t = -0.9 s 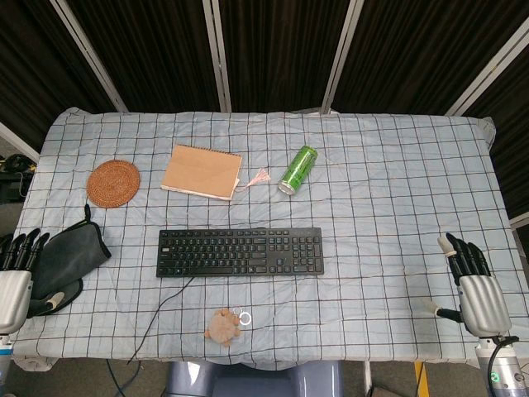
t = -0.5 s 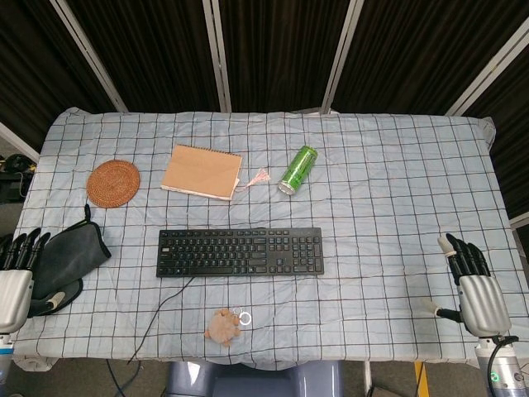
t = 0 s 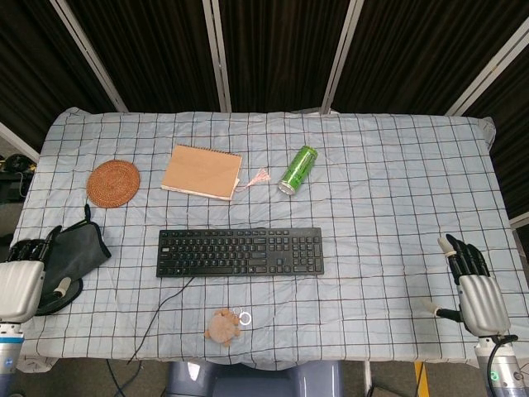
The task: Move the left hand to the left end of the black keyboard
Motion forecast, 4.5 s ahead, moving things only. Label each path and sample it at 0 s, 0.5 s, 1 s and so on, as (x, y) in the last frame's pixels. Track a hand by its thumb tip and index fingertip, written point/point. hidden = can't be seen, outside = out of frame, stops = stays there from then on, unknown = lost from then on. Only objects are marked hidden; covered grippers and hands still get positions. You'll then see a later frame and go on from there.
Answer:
left hand: (68, 280)/(60, 227) (96, 264)/(104, 226) (128, 269)/(141, 235) (145, 271)/(158, 240) (147, 271)/(160, 241) (150, 273)/(162, 245) (151, 274)/(163, 247) (152, 271)/(163, 242) (143, 265)/(152, 225) (99, 287)/(97, 226)

